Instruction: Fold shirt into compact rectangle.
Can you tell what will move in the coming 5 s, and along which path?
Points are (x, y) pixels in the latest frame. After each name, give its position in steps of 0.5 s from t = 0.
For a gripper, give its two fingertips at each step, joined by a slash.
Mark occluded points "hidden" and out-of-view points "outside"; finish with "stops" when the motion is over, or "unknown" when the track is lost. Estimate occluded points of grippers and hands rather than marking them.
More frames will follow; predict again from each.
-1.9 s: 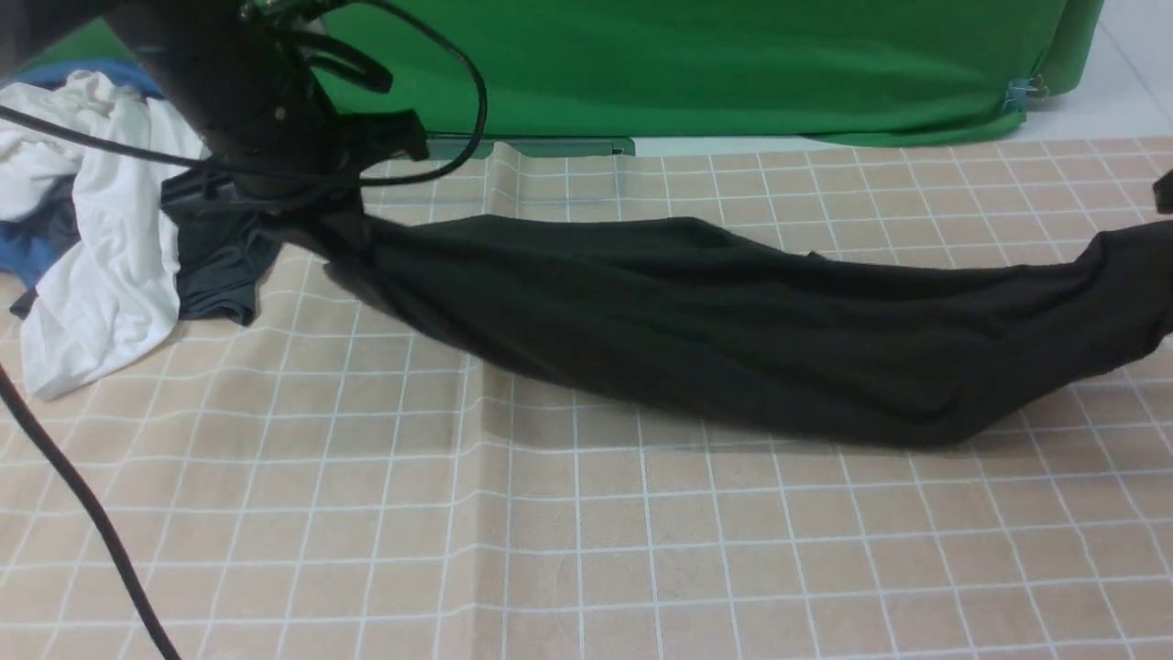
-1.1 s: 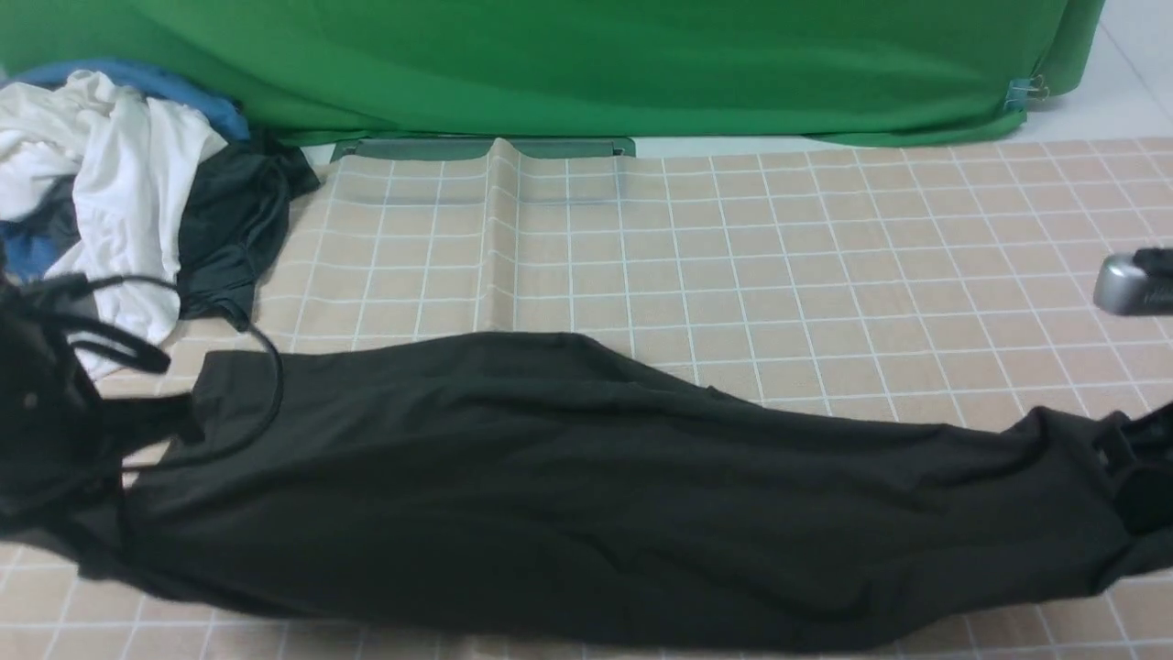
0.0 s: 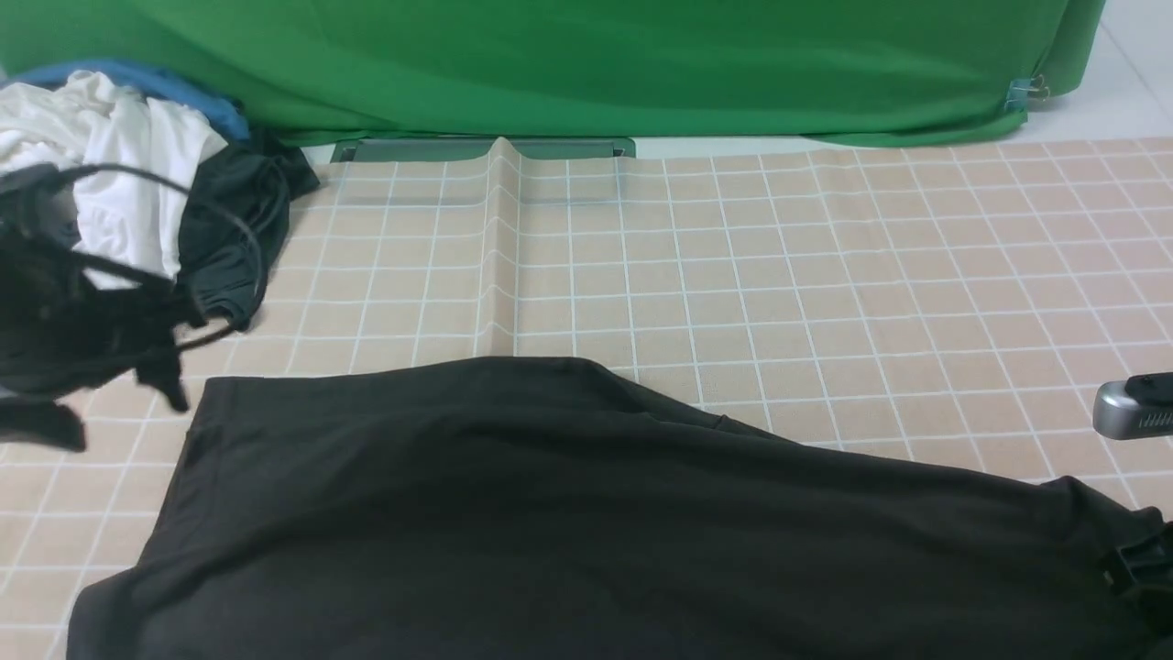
dark gray shirt: (557, 528) (557, 528) (557, 528) (557, 528) (557, 528) (542, 517) (480, 510) (417, 513) (403, 513) stops
robot's left gripper: (79, 434)/(168, 406) (182, 445)/(242, 430) (221, 419)/(225, 418) (210, 344)/(213, 343) (197, 348)/(223, 343) (92, 195)/(176, 179) (71, 7)/(74, 7) (73, 3)/(76, 3) (77, 4)/(81, 3) (79, 4)/(82, 3) outside
robot's right gripper: (1163, 615)/(1170, 615) (1162, 615)/(1170, 614) (1162, 614)/(1169, 613) (1161, 611)/(1168, 611) (1159, 606)/(1166, 606) (1095, 450)/(1102, 450) (615, 370)/(622, 368) (243, 437)/(251, 433) (128, 465)/(158, 454) (209, 458)/(272, 426) (580, 44)/(586, 41)

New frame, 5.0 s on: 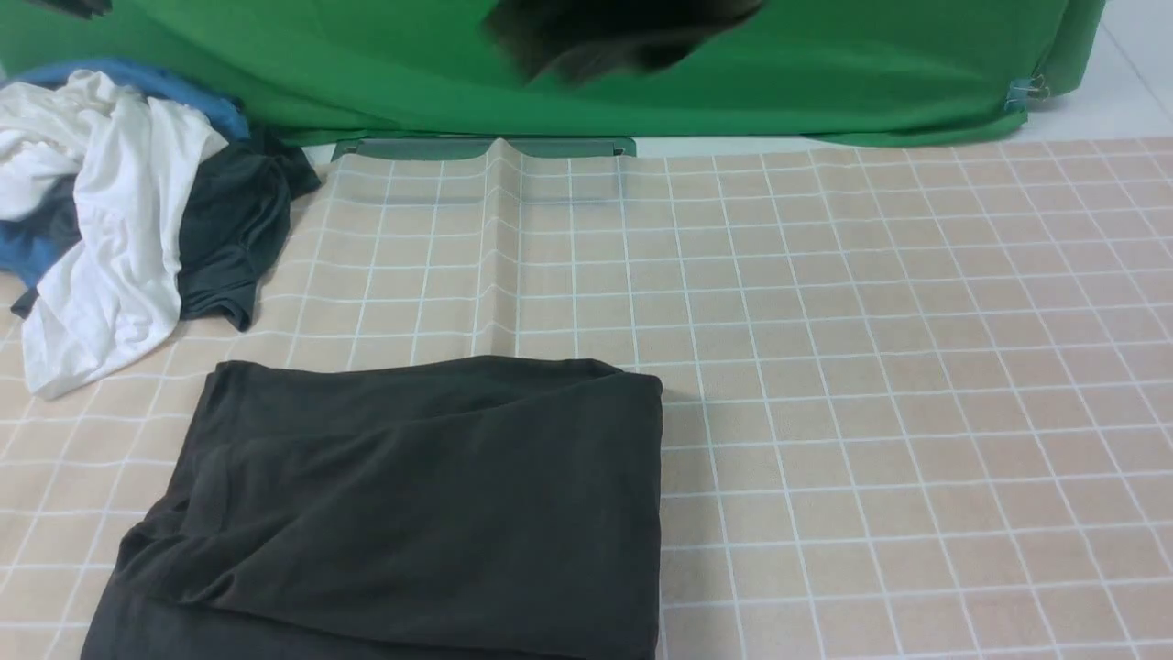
robot's left gripper: outside outside outside outside outside outside outside outside outside (90, 503)/(94, 502) (35, 460)/(39, 459)
robot's right gripper: (580, 44)/(586, 41) outside outside outside outside outside outside outside stops

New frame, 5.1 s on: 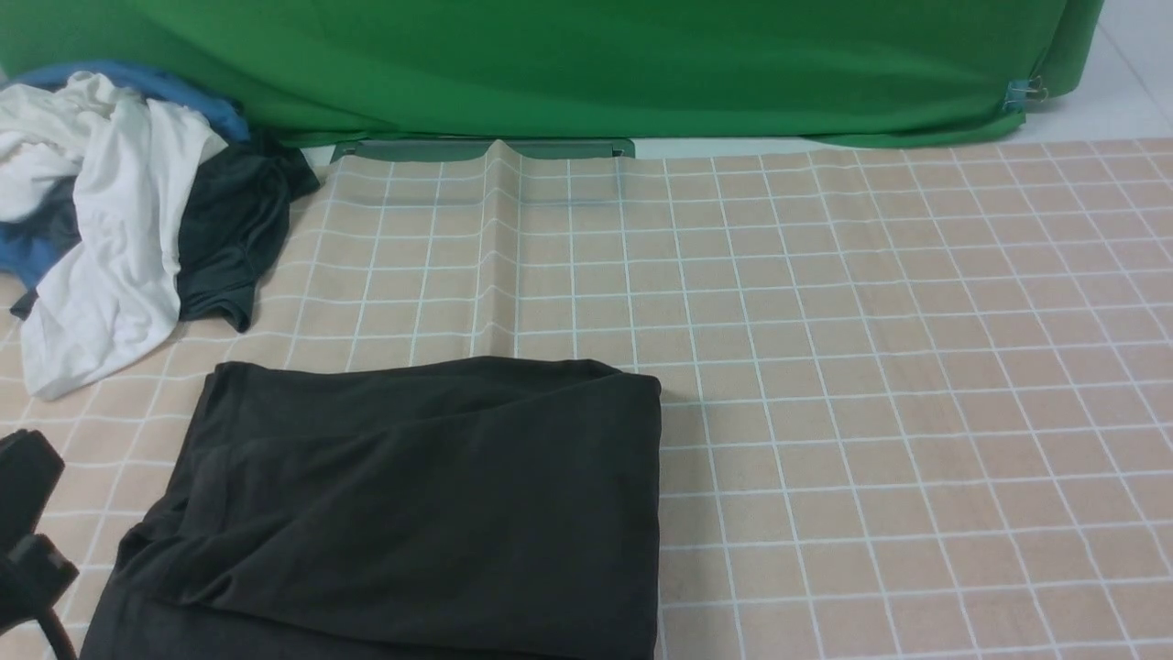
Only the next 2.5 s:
robot's left gripper: (29, 456)/(33, 455) (52, 567)/(55, 566) (93, 578)/(96, 577) stops

